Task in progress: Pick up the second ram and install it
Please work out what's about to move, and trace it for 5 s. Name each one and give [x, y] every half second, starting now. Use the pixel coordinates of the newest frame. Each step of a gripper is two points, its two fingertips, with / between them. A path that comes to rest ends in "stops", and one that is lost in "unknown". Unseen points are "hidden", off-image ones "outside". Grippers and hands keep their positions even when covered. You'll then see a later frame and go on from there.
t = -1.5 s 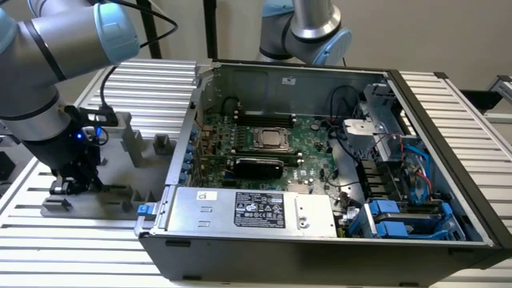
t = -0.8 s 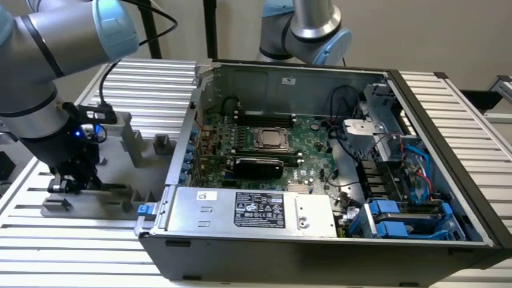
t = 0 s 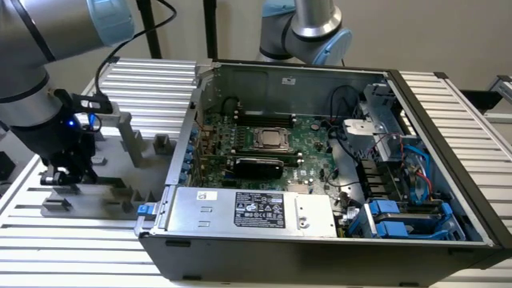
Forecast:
green RAM stick: [84, 182] [79, 174] [74, 166] [72, 157] [70, 148] [72, 140] [77, 131] [82, 123] [91, 115] [105, 109] [121, 107]
gripper: [93, 182]/[93, 182] [88, 175]/[88, 175] [83, 167]/[83, 167] [78, 159]/[78, 159] [74, 150]/[74, 150] [75, 141]/[75, 141] [79, 131]/[79, 131] [88, 122]/[88, 122] [99, 114]/[99, 114] [113, 110]/[113, 110] [127, 108]/[127, 108]

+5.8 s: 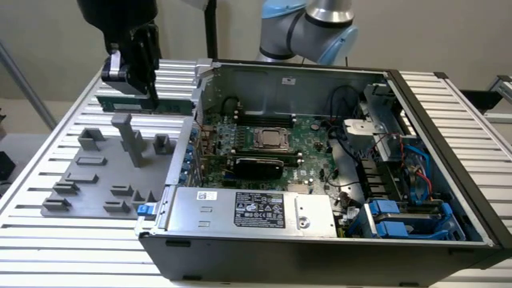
green RAM stick: [146, 105] [159, 103] [172, 102] [185, 100] [198, 98] [212, 99] [225, 99] [239, 99] [252, 99] [262, 102] [267, 102]
gripper: [151, 107]/[151, 107] [165, 106]/[165, 106] [179, 104]/[179, 104] [191, 102]/[191, 102] [204, 100]/[204, 100] [216, 98]/[216, 98] [228, 97]/[228, 97] [243, 98]/[243, 98] [256, 101]/[256, 101] [267, 103]/[267, 103] [272, 103]/[272, 103]

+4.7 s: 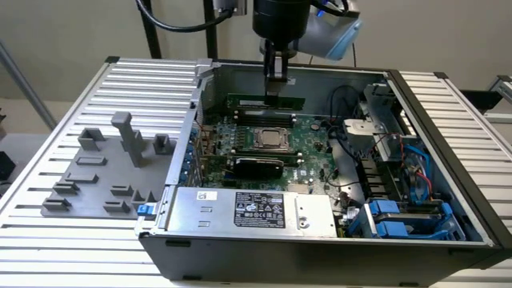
green RAM stick: [266, 102] [268, 102] [270, 103] [271, 106] [273, 108] [273, 108] [273, 108] [272, 110] [271, 114] [270, 118] [269, 121]
gripper: [270, 103]/[270, 103] [273, 103]/[273, 103] [274, 104]/[274, 104] [276, 107]/[276, 107] [277, 109]/[277, 109] [277, 109]/[277, 109] [277, 109]/[277, 109] [277, 110]/[277, 110] [275, 115]/[275, 115] [274, 118]/[274, 118] [274, 122]/[274, 122]

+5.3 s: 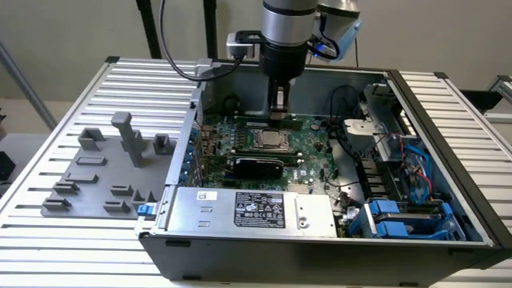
green RAM stick: [269, 123] [268, 127] [268, 131] [268, 134] [268, 138] [267, 141] [267, 143] stops
gripper: [273, 124]/[273, 124] [273, 129]/[273, 129] [273, 132]/[273, 132] [272, 135]/[272, 135] [272, 138]/[272, 138] [271, 141]/[271, 141] [271, 144]/[271, 144] stops

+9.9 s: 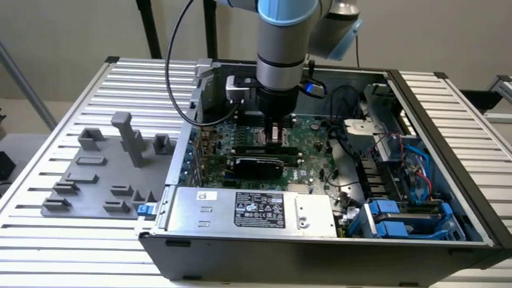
gripper: [270, 151]/[270, 151] [270, 133]/[272, 162] [271, 129]/[272, 158] [270, 145]/[270, 145] [270, 145]/[270, 145] [270, 145]/[270, 145] [270, 145]/[270, 145] [270, 146]/[270, 146] [269, 148]/[269, 148] [269, 150]/[269, 150] [269, 145]/[269, 145]

